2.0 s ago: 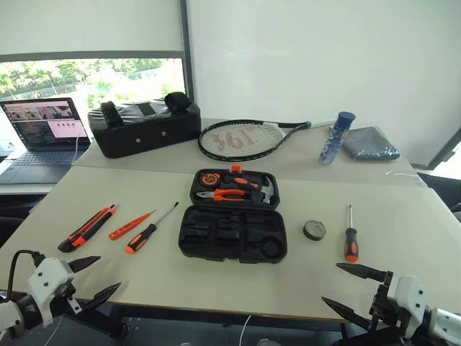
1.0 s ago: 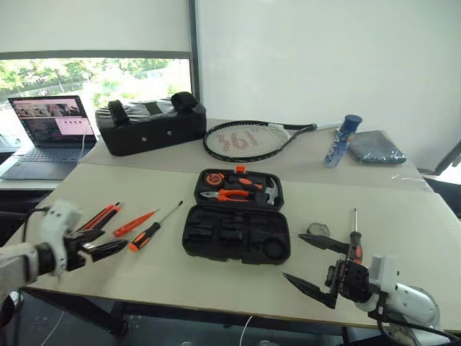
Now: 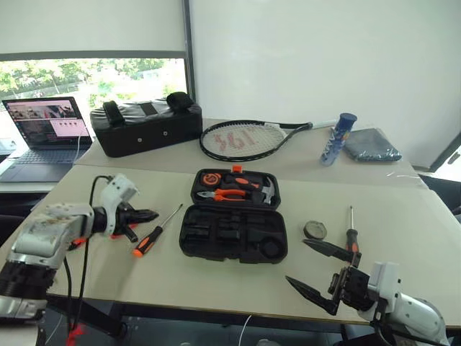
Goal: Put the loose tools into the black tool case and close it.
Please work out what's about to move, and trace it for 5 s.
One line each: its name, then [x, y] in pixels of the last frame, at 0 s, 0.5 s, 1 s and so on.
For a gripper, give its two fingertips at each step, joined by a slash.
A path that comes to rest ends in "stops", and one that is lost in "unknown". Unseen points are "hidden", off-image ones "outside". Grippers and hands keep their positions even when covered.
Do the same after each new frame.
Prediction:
orange and black screwdriver: [153, 235] [154, 235] [155, 234] [172, 223] [221, 202] [227, 211] [225, 211] [226, 212] [227, 213] [228, 216] [225, 213]
orange and black utility knife: [89, 227] [90, 227] [89, 227] [92, 226] [95, 224] [96, 224] [95, 224] [97, 223] [97, 224] [99, 225] [94, 226]
left gripper: [156, 213]/[159, 215] [144, 218]/[148, 221] [144, 234]/[157, 244] [163, 224]/[168, 232] [209, 198]/[209, 210] [213, 207]/[212, 216] [215, 206]/[215, 216] [222, 199]/[223, 206] [224, 208]/[223, 212] [225, 210]/[224, 213] [210, 193]/[217, 206]
right gripper: [303, 240]/[285, 276] [307, 249]/[289, 285] [307, 252]/[289, 289] [311, 252]/[292, 288] [318, 248]/[296, 282] [319, 244]/[295, 278] [318, 245]/[293, 278] [314, 244]/[291, 277] [314, 242]/[291, 275] [313, 239]/[290, 271] [359, 246]/[328, 270]

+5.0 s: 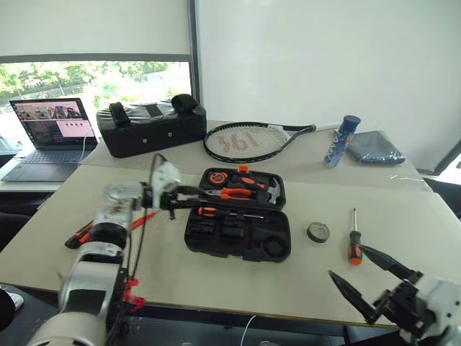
orange and black screwdriver: [225, 213] [224, 213] [227, 213] [226, 213] [215, 213] [225, 212] [223, 212] stops
orange and black screwdriver: [355, 241] [354, 240] [359, 242] [362, 241] [334, 180] [255, 217] [254, 219] [254, 223] stops
orange voltage tester pen: [135, 224] [136, 224] [139, 223] [138, 223] [125, 230] [135, 222] [133, 223] [132, 223] stops
orange and black utility knife: [94, 226] [95, 226] [97, 224] [96, 224] [81, 234] [91, 224] [89, 226] stops
black tape roll: [318, 232] [317, 231] [321, 233] [321, 233] [307, 226] [321, 231] [319, 229] stops
black tool case: [238, 216] [238, 217] [240, 217] [240, 217] [228, 216] [238, 214] [237, 214] [235, 216] stops
left gripper: [210, 193]/[217, 206] [156, 228]/[159, 258] [187, 222]/[188, 254] [193, 220]/[194, 253] [183, 217]/[189, 246] [171, 225]/[181, 252] [170, 226]/[181, 252] [168, 226]/[180, 252] [167, 222]/[179, 248] [167, 221]/[179, 247] [164, 223]/[176, 249]
right gripper: [359, 246]/[328, 270] [411, 303]/[372, 311] [354, 235]/[357, 245] [363, 248]/[359, 253] [340, 185]/[334, 194] [269, 212]/[267, 224] [268, 213]/[267, 226] [259, 205]/[261, 221] [254, 216]/[254, 219] [245, 219]/[246, 223] [243, 220]/[244, 223]

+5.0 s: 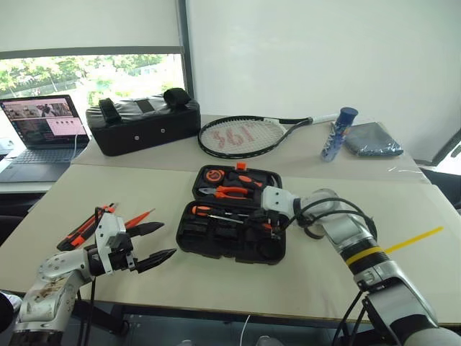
orange voltage tester pen: [130, 224] [131, 224] [130, 226] [128, 226] [135, 223] [130, 225] [135, 218] [193, 194] [215, 223] stops
orange and black utility knife: [86, 227] [88, 227] [87, 228] [86, 229] [94, 224] [86, 228] [97, 223] [99, 221] [89, 226] stops
left gripper: [164, 223]/[176, 249] [164, 223]/[177, 249] [165, 223]/[177, 249] [109, 247]/[130, 267] [71, 247]/[99, 259] [120, 216]/[138, 231] [133, 218]/[137, 223] [184, 192]/[187, 201] [207, 216]/[206, 228] stops
right gripper: [243, 220]/[244, 223] [244, 215]/[245, 218] [241, 220]/[242, 223] [284, 208]/[278, 229] [305, 237]/[298, 275] [296, 234]/[287, 271] [299, 243]/[289, 282] [303, 252]/[292, 292] [304, 254]/[291, 293] [304, 252]/[291, 291] [303, 250]/[289, 288]

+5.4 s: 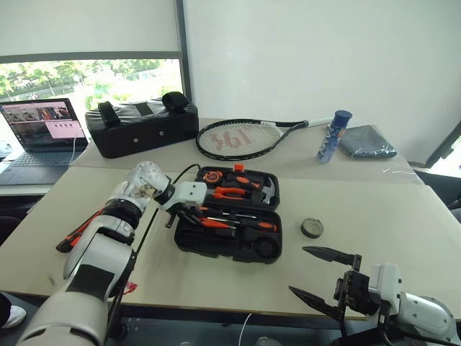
orange and black utility knife: [85, 229] [86, 228] [88, 227] [89, 226] [89, 226] [89, 227] [89, 227] [89, 227] [89, 227] [86, 227] [95, 223]
left gripper: [203, 216]/[202, 226] [207, 214]/[206, 222] [211, 211]/[210, 216] [214, 217]/[213, 219] [216, 221]/[214, 224] [214, 222]/[212, 225] [213, 227]/[212, 230] [215, 222]/[213, 225] [215, 223]/[213, 226] [139, 216]/[149, 232] [19, 276]/[54, 272]
right gripper: [302, 248]/[288, 286] [303, 249]/[289, 286] [304, 250]/[290, 287] [304, 251]/[291, 287] [304, 250]/[291, 287] [303, 250]/[290, 286] [303, 247]/[290, 283] [303, 247]/[290, 283] [303, 247]/[290, 283] [303, 244]/[291, 281] [290, 239]/[279, 278]

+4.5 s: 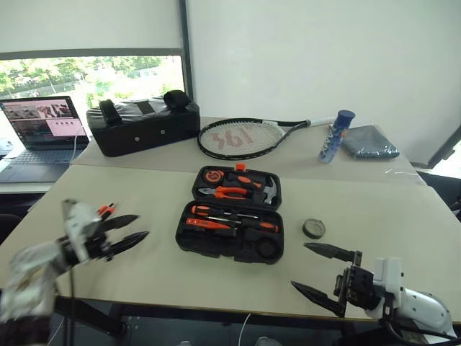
orange and black utility knife: [86, 227] [95, 223] [91, 225] [89, 226] [145, 232] [201, 237] [224, 240] stops
left gripper: [139, 216]/[149, 232] [19, 276]/[54, 272] [55, 247]/[81, 248] [85, 224]/[100, 228] [136, 228]/[147, 236] [187, 233]/[194, 244] [209, 235]/[215, 248] [213, 231]/[218, 246] [225, 213]/[219, 235] [227, 240]/[225, 243] [232, 240]/[230, 243]
right gripper: [303, 244]/[291, 281] [290, 239]/[279, 278] [291, 242]/[279, 280] [292, 244]/[279, 281] [299, 249]/[285, 286] [306, 255]/[290, 290] [309, 255]/[292, 290] [310, 253]/[292, 288] [310, 254]/[292, 288] [308, 253]/[291, 288] [309, 257]/[292, 291]

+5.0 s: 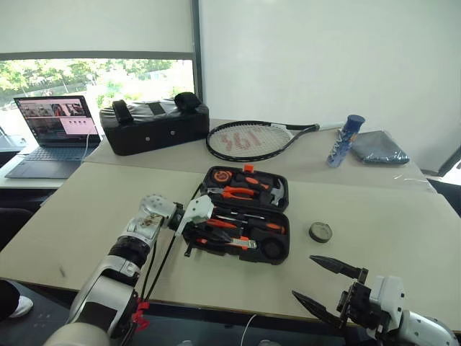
black tape roll: [321, 232] [321, 232] [319, 233] [318, 232] [316, 231] [317, 231] [318, 231] [280, 239] [272, 243] [271, 246] [269, 247]
left gripper: [232, 240]/[230, 243] [231, 233]/[230, 236] [231, 233]/[229, 236] [186, 222]/[189, 241] [164, 220]/[170, 249] [178, 222]/[181, 253] [191, 224]/[193, 257] [195, 227]/[196, 260] [188, 222]/[190, 248] [174, 213]/[177, 227] [171, 206]/[172, 208]
right gripper: [309, 257]/[292, 291] [310, 256]/[292, 290] [310, 255]/[292, 289] [349, 269]/[327, 298] [360, 263]/[339, 286] [337, 245]/[325, 262] [314, 228]/[311, 238] [278, 238]/[273, 250] [278, 240]/[273, 250] [291, 237]/[288, 244] [298, 229]/[297, 231]

